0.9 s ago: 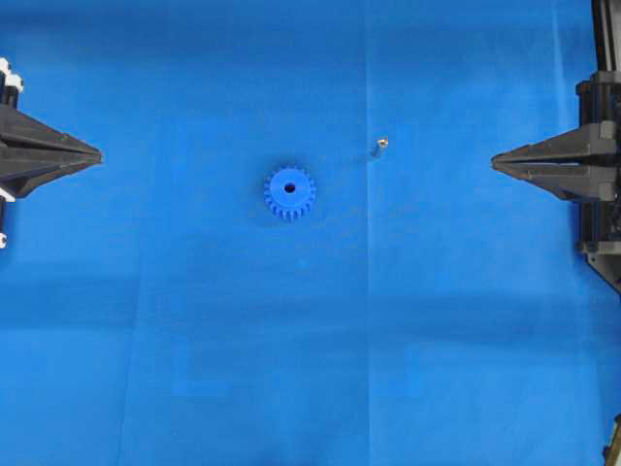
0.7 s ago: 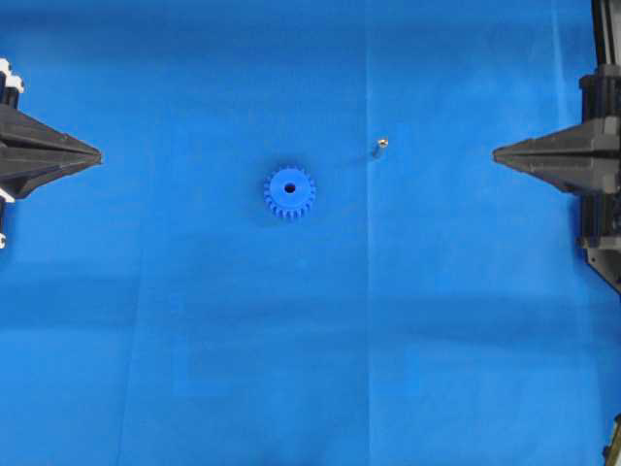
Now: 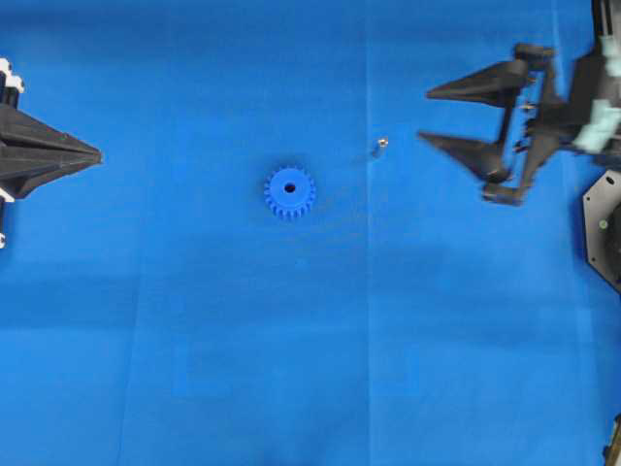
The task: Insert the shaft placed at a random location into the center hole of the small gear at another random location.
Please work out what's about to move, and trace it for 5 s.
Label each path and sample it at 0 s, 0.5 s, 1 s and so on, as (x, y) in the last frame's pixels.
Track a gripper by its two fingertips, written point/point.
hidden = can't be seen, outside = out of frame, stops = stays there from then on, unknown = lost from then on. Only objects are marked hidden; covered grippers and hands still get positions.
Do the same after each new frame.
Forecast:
small metal shaft: (380, 147) (380, 147) (380, 146) (380, 144) (380, 137) (366, 140) (310, 161) (281, 177) (289, 181) stops
robot's right gripper: (422, 131)/(433, 87) (374, 148)/(394, 104) (375, 146)/(389, 117) (380, 140)/(382, 135) (380, 128)/(382, 122) (373, 129)/(375, 124) (305, 155)/(307, 149) (277, 170)/(278, 164) (284, 175)/(285, 170) (283, 177)/(284, 172) (284, 182)/(285, 177)

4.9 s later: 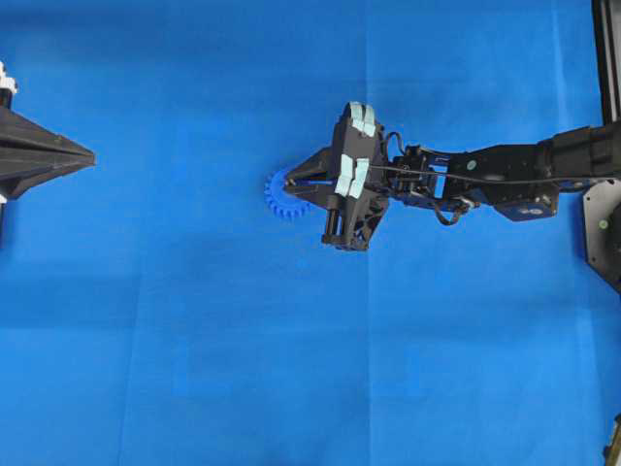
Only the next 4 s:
robot's right gripper: (284, 182)/(285, 176) (282, 182)/(284, 177) (277, 207)/(292, 156) (279, 197)/(294, 139) (290, 187)/(305, 125) (319, 191)/(332, 129) (371, 190)/(381, 127) stops

